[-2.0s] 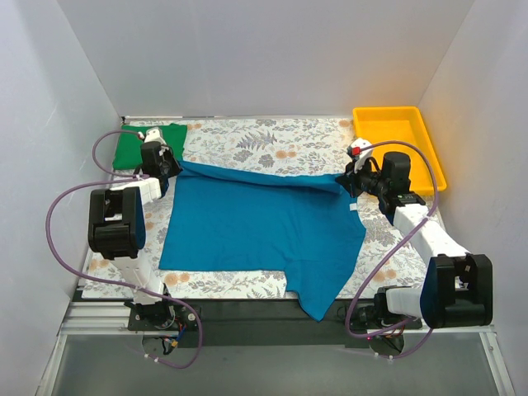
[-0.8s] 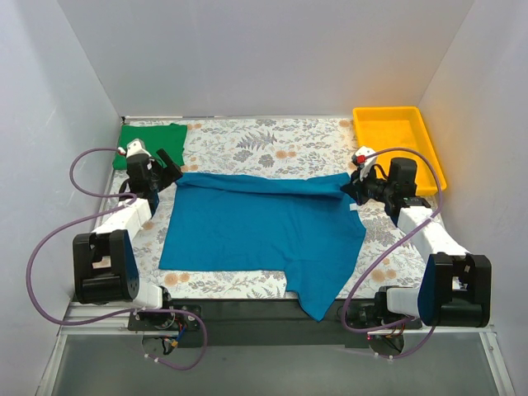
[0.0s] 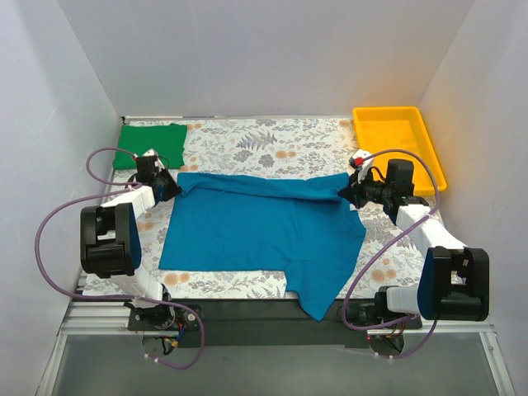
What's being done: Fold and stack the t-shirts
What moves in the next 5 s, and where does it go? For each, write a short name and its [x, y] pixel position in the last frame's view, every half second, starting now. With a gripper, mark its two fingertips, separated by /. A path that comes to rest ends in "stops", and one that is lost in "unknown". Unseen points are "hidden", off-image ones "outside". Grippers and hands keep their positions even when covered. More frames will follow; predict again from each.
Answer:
robot's left gripper: [179, 191]/[181, 189] [175, 189]/[176, 188] [170, 188]/[171, 187] [165, 191]/[167, 190] [166, 191]/[168, 190] [158, 186]/[169, 178] [165, 192]/[176, 184] [168, 190]/[179, 184] [170, 190]/[181, 183] stops
robot's right gripper: [339, 192]/[339, 192] [339, 192]/[339, 192] [340, 192]/[340, 192] [342, 192]/[342, 192] [345, 193]/[345, 193] [342, 196]/[342, 196] [340, 203]/[340, 203] [343, 218]/[348, 206] [331, 196]/[339, 186] [316, 200]/[322, 192] [308, 202]/[314, 195]

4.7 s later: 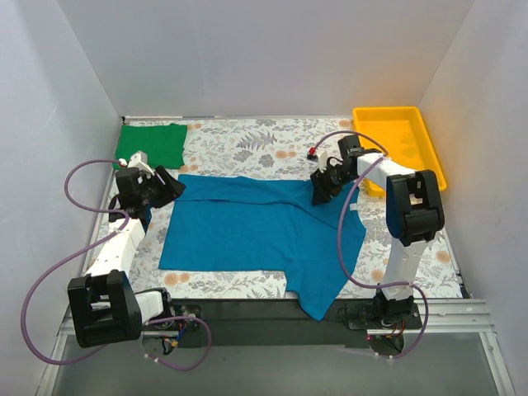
robot's left gripper: [173, 192]/[184, 185] [173, 192]/[185, 185] [173, 192]/[185, 185] [173, 192]/[185, 185] [173, 192]/[185, 185] [173, 192]/[185, 185] [177, 191]/[188, 183] [183, 183]/[192, 176] [188, 186]/[197, 180] stops
robot's right gripper: [312, 204]/[318, 197] [308, 203]/[313, 197] [308, 201]/[309, 200] [308, 203]/[308, 203] [303, 215]/[303, 215] [299, 227]/[300, 220] [335, 176]/[343, 173] [338, 176]/[347, 174] [341, 179]/[346, 178] [346, 181]/[346, 181] [353, 177]/[353, 177]

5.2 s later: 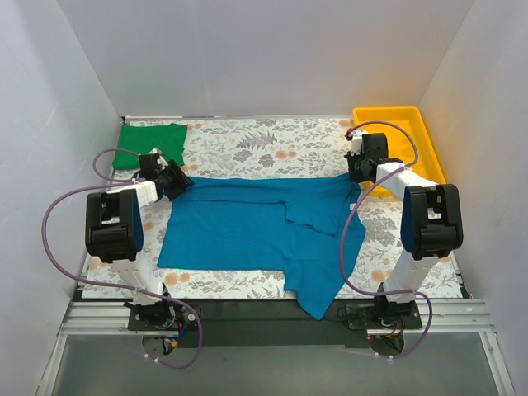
blue t-shirt: [268, 230] [268, 230] [268, 230] [268, 230] [268, 230] [268, 230] [268, 230] [269, 230] [273, 219] [276, 212] [276, 210]
robot's left gripper: [183, 190]/[192, 183] [177, 186]/[189, 177] [164, 191]/[180, 179] [168, 205]/[182, 192] [170, 205]/[183, 193] [177, 194]/[190, 185] [185, 179]/[188, 176] [188, 184]/[190, 182] [192, 177]/[195, 174] [193, 173]/[198, 168] [163, 176]/[184, 160]
robot's right gripper: [353, 177]/[353, 177] [347, 176]/[351, 174] [309, 188]/[316, 175] [292, 220]/[295, 208] [290, 224]/[293, 211] [326, 187]/[332, 181] [330, 175]/[330, 175] [336, 180]/[336, 180] [338, 169]/[338, 169] [334, 160]/[336, 159] [310, 193]/[314, 182]

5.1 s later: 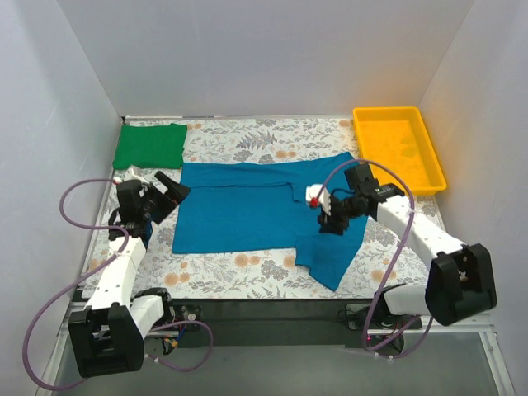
robot's left gripper: [172, 206]/[189, 188] [179, 245]/[190, 223] [178, 250]/[188, 227] [178, 250]/[186, 229] [175, 257]/[180, 241] [174, 256]/[176, 249] [174, 245]/[175, 243] [172, 240]/[173, 238] [170, 227]/[171, 225] [173, 236]/[174, 234] [177, 246]/[177, 244]
robot's right gripper: [318, 232]/[318, 220] [337, 279]/[332, 265] [341, 294]/[333, 283] [329, 285]/[329, 285] [328, 276]/[328, 276] [330, 272]/[330, 272] [332, 261]/[332, 261] [342, 250]/[342, 250] [343, 238]/[343, 238] [343, 228]/[343, 228] [341, 217]/[341, 217]

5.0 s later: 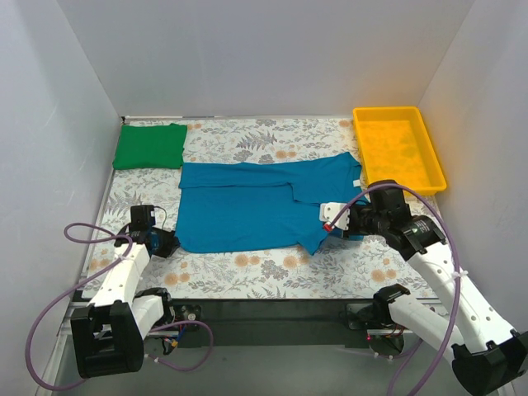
blue t-shirt: [271, 205] [272, 201] [273, 196] [273, 194] [274, 193] stops
robot's left gripper: [177, 245]/[177, 243] [175, 239]/[176, 237] [176, 227]/[177, 225] [177, 217]/[178, 215] [178, 213]/[179, 211] [177, 207]/[178, 206] [177, 203]/[177, 202] stops
robot's right gripper: [342, 216]/[342, 216] [347, 198]/[347, 198] [347, 187]/[347, 187] [346, 179]/[346, 179] [349, 176]/[349, 176] [350, 173]/[350, 173] [350, 169]/[350, 169] [348, 167]/[348, 167] [346, 163]/[346, 163] [343, 158]/[343, 158] [340, 155]/[340, 155]

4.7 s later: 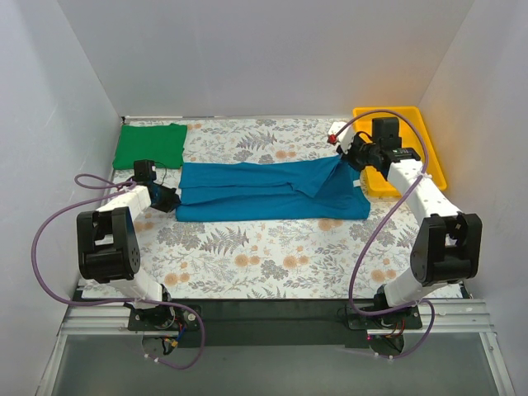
robot's left gripper: [178, 204]/[178, 202] [178, 203]/[179, 201] [172, 198]/[180, 180] [168, 197]/[178, 180] [169, 201]/[180, 185] [169, 204]/[181, 189] [169, 203]/[182, 188] [176, 209]/[189, 197] stops
robot's right gripper: [342, 158]/[342, 158] [339, 156]/[339, 156] [339, 156]/[339, 156] [334, 155]/[334, 155] [331, 152]/[331, 152] [328, 154]/[328, 153] [322, 165]/[330, 154] [309, 201]/[312, 190] [311, 198]/[314, 187] [310, 191]/[311, 188] [299, 183]/[300, 177]

